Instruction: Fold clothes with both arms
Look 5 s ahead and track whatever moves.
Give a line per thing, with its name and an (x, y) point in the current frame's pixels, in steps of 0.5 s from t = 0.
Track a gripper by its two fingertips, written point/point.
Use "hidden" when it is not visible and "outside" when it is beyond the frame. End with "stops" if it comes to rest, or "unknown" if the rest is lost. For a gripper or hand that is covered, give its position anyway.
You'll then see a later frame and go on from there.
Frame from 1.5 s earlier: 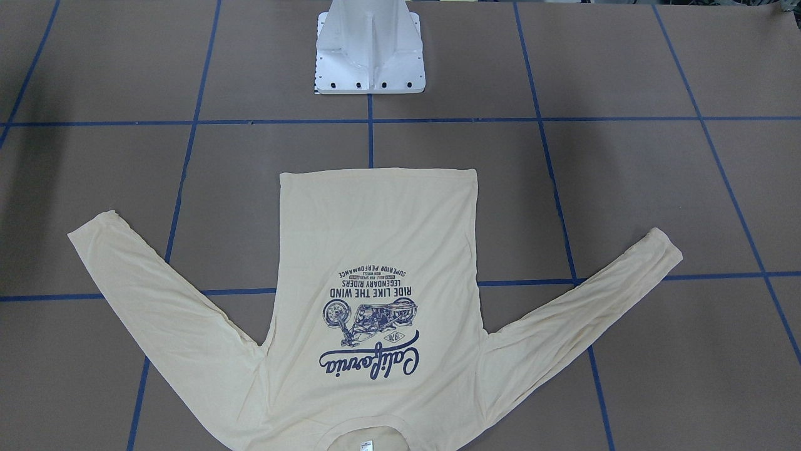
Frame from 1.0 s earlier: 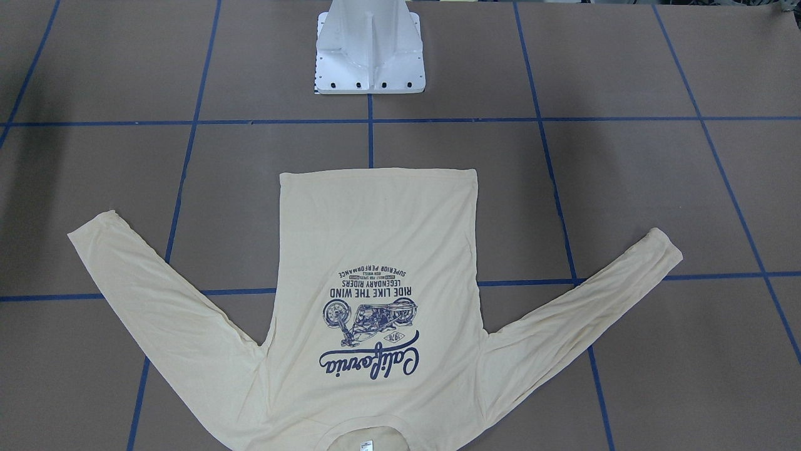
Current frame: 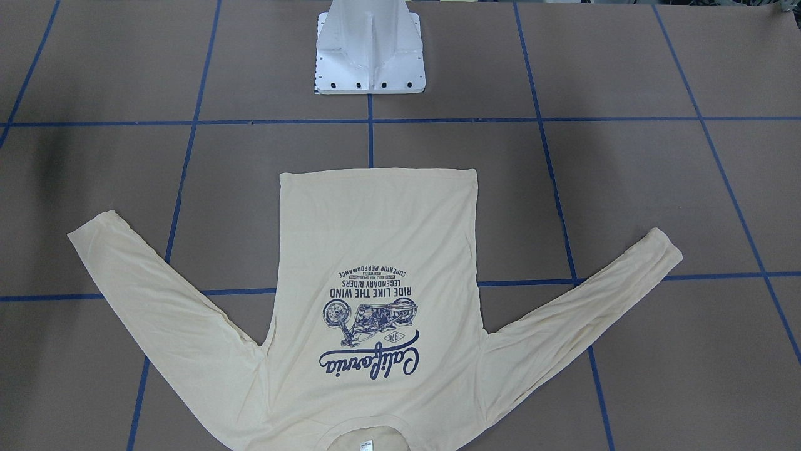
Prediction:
robot's right gripper: outside (61, 210)/(13, 221) (103, 218)/(57, 228) (116, 227)/(71, 237) (113, 227)/(69, 237) (109, 224)/(65, 232) (111, 226)/(72, 233) (108, 229)/(91, 232) (112, 224)/(111, 224) (135, 238)/(134, 238) (157, 248)/(156, 249)

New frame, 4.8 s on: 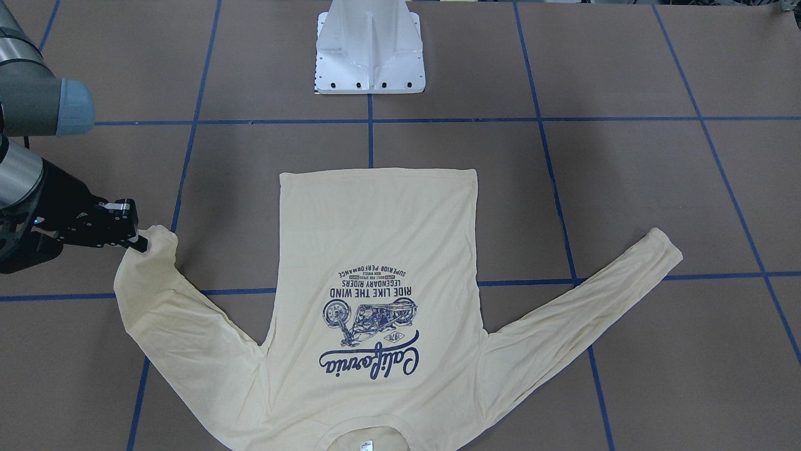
cream long-sleeve printed shirt: (372, 324) (380, 326) (389, 327) (396, 328) stops
robot's left gripper: outside outside outside outside outside outside outside outside (762, 235)/(718, 231) (710, 235)/(670, 238) (705, 245)/(665, 250)
robot's right gripper: (146, 247)/(144, 248) (204, 252)/(202, 253) (331, 300)/(330, 301) (389, 324)/(387, 324) (412, 310)/(410, 311) (428, 312)/(425, 313) (476, 319)/(437, 325) (483, 314)/(426, 318) (416, 282)/(359, 281) (341, 247)/(288, 248) (333, 242)/(279, 244)

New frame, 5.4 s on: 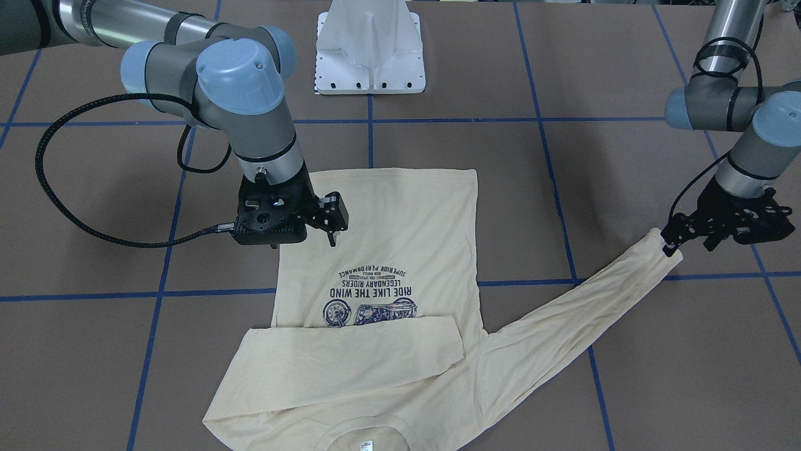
cream long-sleeve printed shirt: (396, 328) (395, 328) (395, 328) (394, 328) (393, 328) (389, 328) (384, 327) (379, 327) (374, 326) stops
robot's left gripper: (704, 255)/(668, 259) (691, 258)/(659, 261) (682, 260)/(656, 262) (668, 261)/(663, 261) (651, 254)/(651, 254) (614, 261)/(613, 261) (571, 264)/(570, 264) (451, 259)/(450, 259) (360, 299)/(359, 299) (332, 307)/(331, 307) (290, 283)/(287, 283)
robot's right gripper: (333, 243)/(279, 245) (334, 242)/(281, 245) (334, 242)/(281, 245) (334, 243)/(281, 245) (332, 244)/(278, 247) (299, 253)/(243, 254) (227, 255)/(169, 256) (209, 250)/(152, 251) (205, 250)/(148, 251) (208, 248)/(151, 249) (212, 245)/(155, 247)

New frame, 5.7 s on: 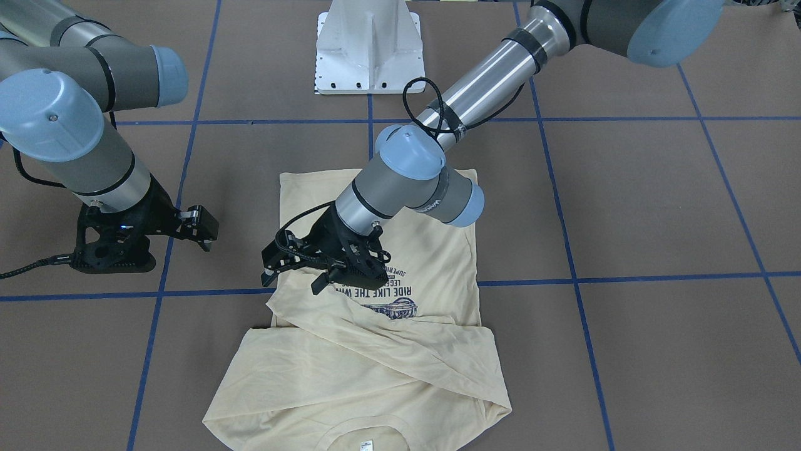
robot's left gripper: (308, 290)/(262, 281) (362, 302)/(319, 296) (452, 267)/(413, 262) (495, 196)/(452, 187) (495, 179)/(450, 169) (495, 180)/(451, 169) (495, 180)/(451, 170) (494, 180)/(450, 170) (493, 180)/(449, 170) (496, 179)/(454, 173) (470, 160)/(433, 159)
robot's right gripper: (208, 246)/(151, 248) (215, 242)/(162, 246) (274, 214)/(229, 218) (294, 189)/(255, 194) (303, 177)/(266, 182) (308, 173)/(282, 176) (309, 172)/(286, 175) (301, 176)/(291, 177) stops

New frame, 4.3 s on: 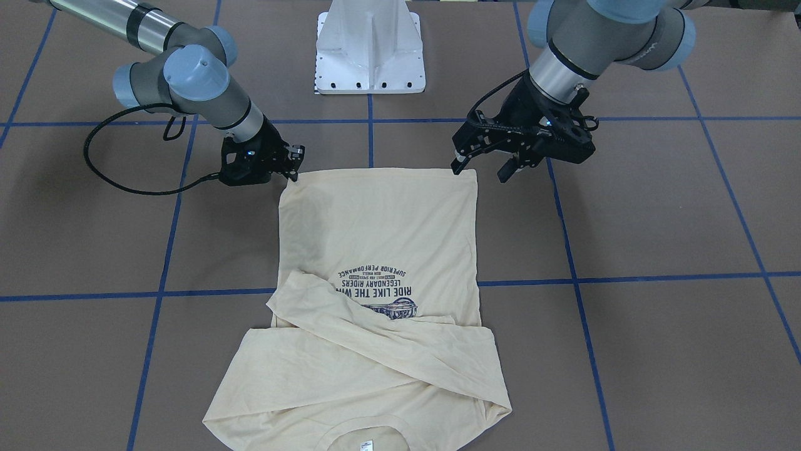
cream long-sleeve printed shirt: (369, 326) (369, 326) (369, 326) (369, 326) (369, 326) (369, 326) (369, 326) (369, 325) (369, 325) (369, 320) (370, 309)
robot's left gripper: (497, 180)/(454, 172) (482, 169)/(443, 167) (462, 154)/(426, 154) (471, 162)/(438, 164) (487, 173)/(453, 177) (490, 177)/(458, 182) (486, 176)/(457, 181) (481, 176)/(457, 179) (473, 177)/(461, 179) (464, 170)/(464, 170) (465, 154)/(464, 154)

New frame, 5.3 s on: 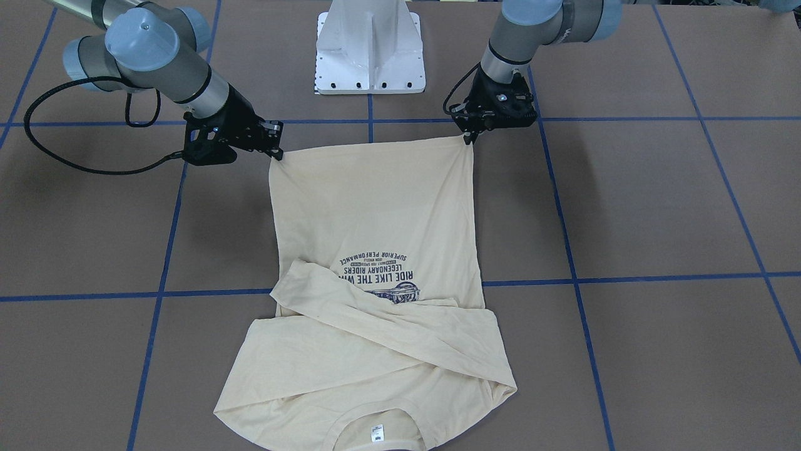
cream long-sleeve printed shirt: (370, 303) (370, 294) (370, 284) (369, 275) (370, 287) (370, 301) stops
robot's left gripper: (466, 137)/(465, 137) (452, 101)/(451, 101) (456, 97)/(455, 97) (476, 146)/(475, 146) (498, 228)/(497, 229) (511, 293)/(510, 293) (514, 312)/(513, 312) (495, 313)/(494, 314) (493, 314)/(492, 314) (495, 314)/(492, 315) (513, 306)/(473, 310)
robot's right gripper: (279, 146)/(278, 146) (278, 97)/(277, 97) (279, 122)/(278, 122) (262, 195)/(261, 195) (268, 275)/(267, 275) (277, 321)/(276, 321) (284, 322)/(283, 322) (280, 324)/(279, 323) (280, 325)/(279, 325) (280, 329)/(278, 329) (293, 332)/(266, 326)

